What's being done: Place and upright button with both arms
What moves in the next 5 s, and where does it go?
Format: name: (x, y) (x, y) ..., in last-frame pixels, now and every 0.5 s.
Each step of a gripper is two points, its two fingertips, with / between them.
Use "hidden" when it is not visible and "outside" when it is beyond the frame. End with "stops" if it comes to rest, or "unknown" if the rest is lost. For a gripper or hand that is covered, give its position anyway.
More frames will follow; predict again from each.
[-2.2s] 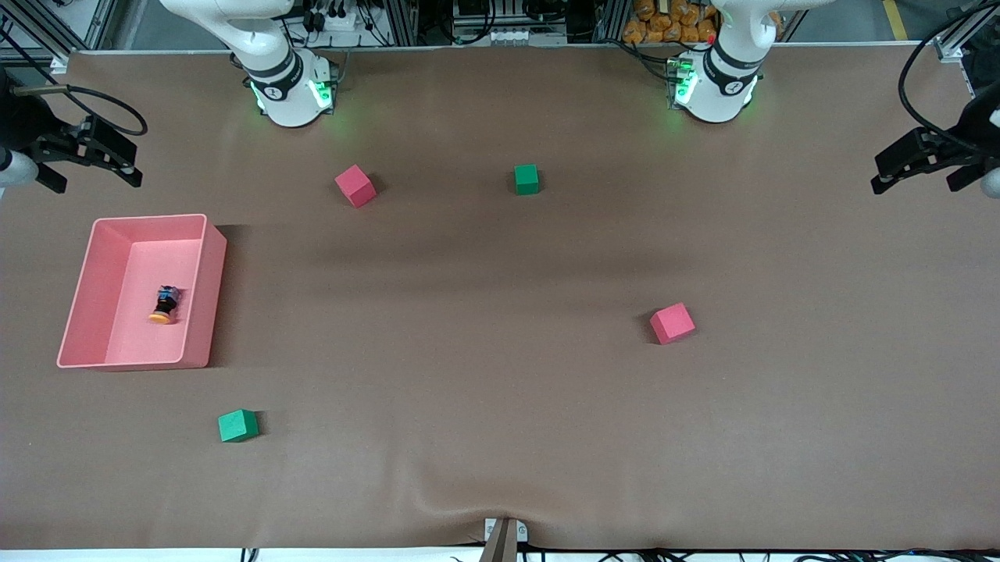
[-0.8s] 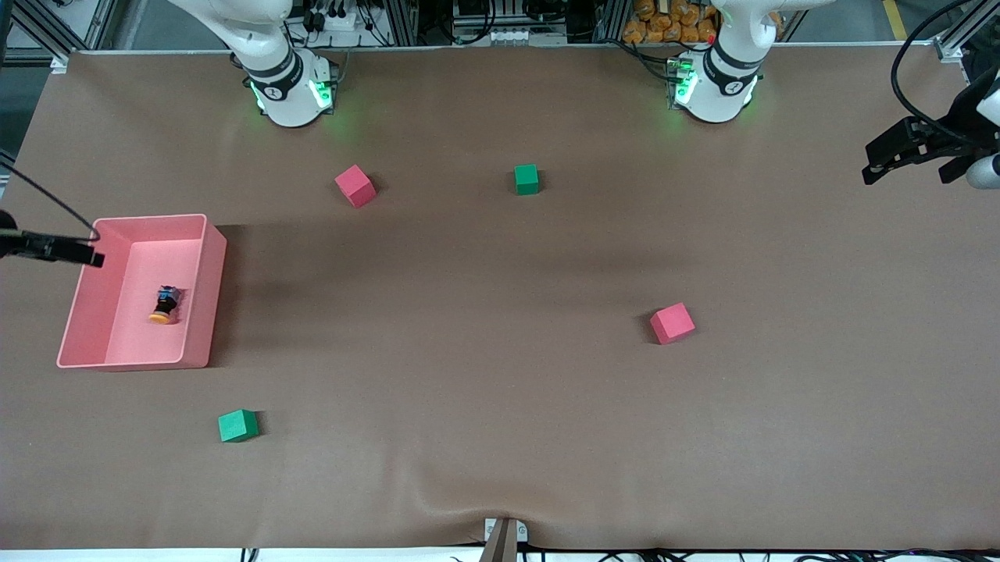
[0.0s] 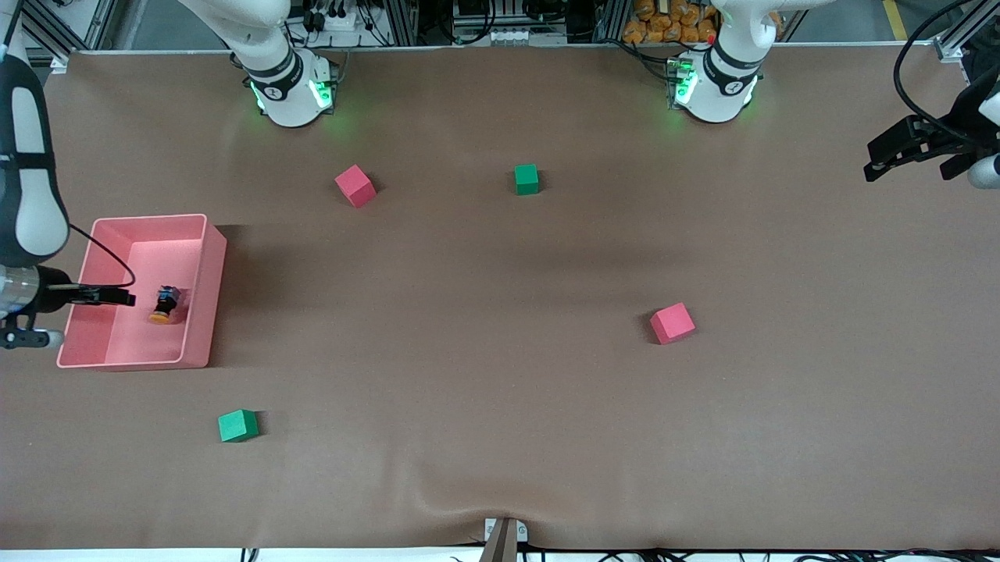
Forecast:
black push button with orange cap: (164, 304) (164, 304) (159, 304) (155, 304) (146, 305) (131, 306) (102, 308) (227, 310) (352, 312) (466, 310) (519, 298)
robot's left gripper: (870, 176)/(941, 174) (865, 178)/(936, 176) (862, 180)/(932, 177) (857, 181)/(927, 179) (854, 181)/(924, 180) (856, 181)/(926, 179) (858, 181)/(927, 179) (856, 182)/(926, 180) (848, 195)/(915, 193) (843, 198)/(910, 196) (835, 203)/(901, 202)
robot's right gripper: (86, 299)/(130, 300) (110, 309)/(151, 305) (133, 311)/(172, 306) (146, 312)/(174, 308) (155, 314)/(165, 312) (142, 316)/(146, 316) (118, 317)/(122, 316) (191, 323)/(195, 323) (346, 329)/(351, 329) (470, 319)/(474, 319) (515, 303)/(519, 303)

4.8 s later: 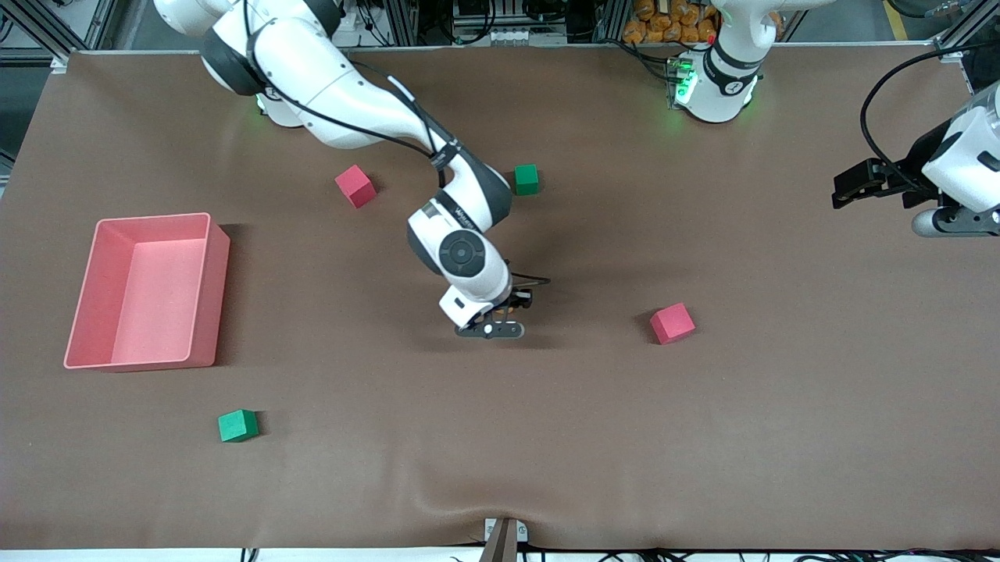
black push button with orange cap: (512, 300) (531, 295) stops
robot's left gripper: (837, 203)/(902, 202) (835, 203)/(900, 202) (832, 203)/(897, 202) (766, 222)/(823, 224) (673, 246)/(726, 244) (588, 269)/(634, 267) (547, 277)/(588, 271) (518, 289)/(556, 282) (514, 292)/(551, 285) (512, 291)/(545, 283) (510, 287)/(540, 280)
robot's right gripper: (505, 306)/(509, 306) (513, 305)/(534, 305) (499, 313)/(540, 313) (457, 354)/(499, 360) (362, 385)/(407, 396) (213, 350)/(264, 363) (137, 274)/(197, 287) (99, 224)/(164, 231) (91, 205)/(157, 209) (68, 218)/(135, 224) (63, 218)/(132, 220)

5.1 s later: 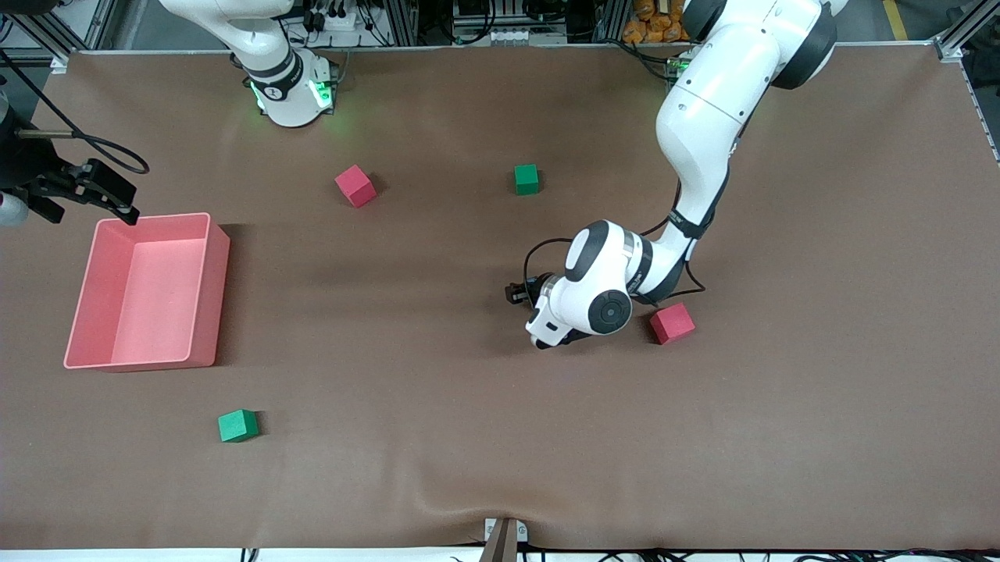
black push button with orange cap: (537, 297) (537, 297) hidden hidden hidden hidden hidden (480, 297) (464, 291) stops
robot's left gripper: (512, 288)/(541, 281) (516, 288)/(540, 282) (519, 289)/(542, 283) (523, 290)/(539, 284) (504, 294)/(519, 286) (485, 295)/(500, 286) (474, 299)/(490, 290) (463, 294)/(479, 287) (450, 288)/(468, 284) (446, 295)/(464, 292) (447, 301)/(465, 300)

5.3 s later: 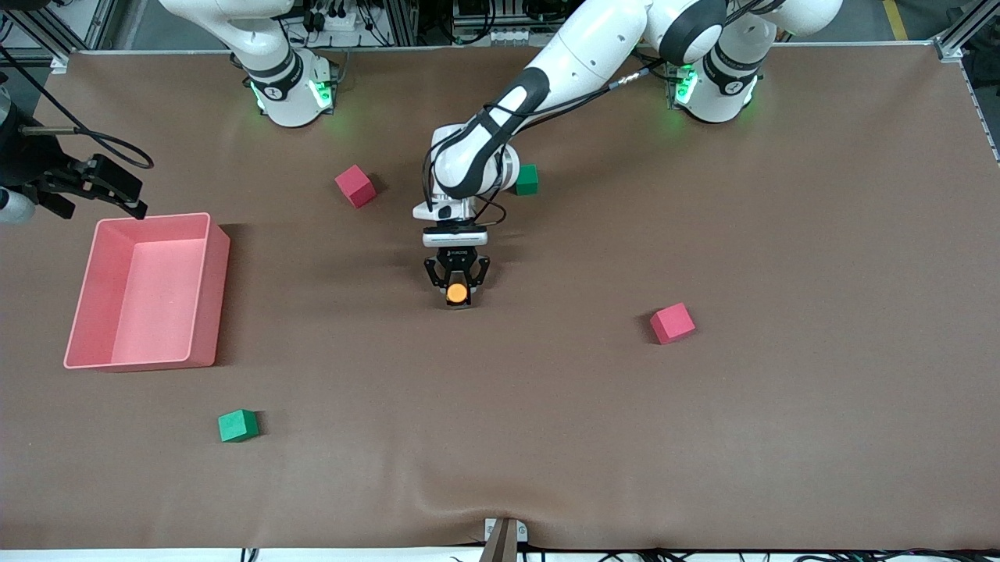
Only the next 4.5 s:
robot's left gripper: (449, 304)/(467, 303) (444, 301)/(471, 300) (422, 276)/(462, 273) (413, 230)/(454, 220) (436, 207)/(486, 192) (543, 214)/(603, 196) (737, 239)/(807, 224) (847, 218)/(921, 216) (871, 200)/(942, 197) (864, 189)/(933, 186)

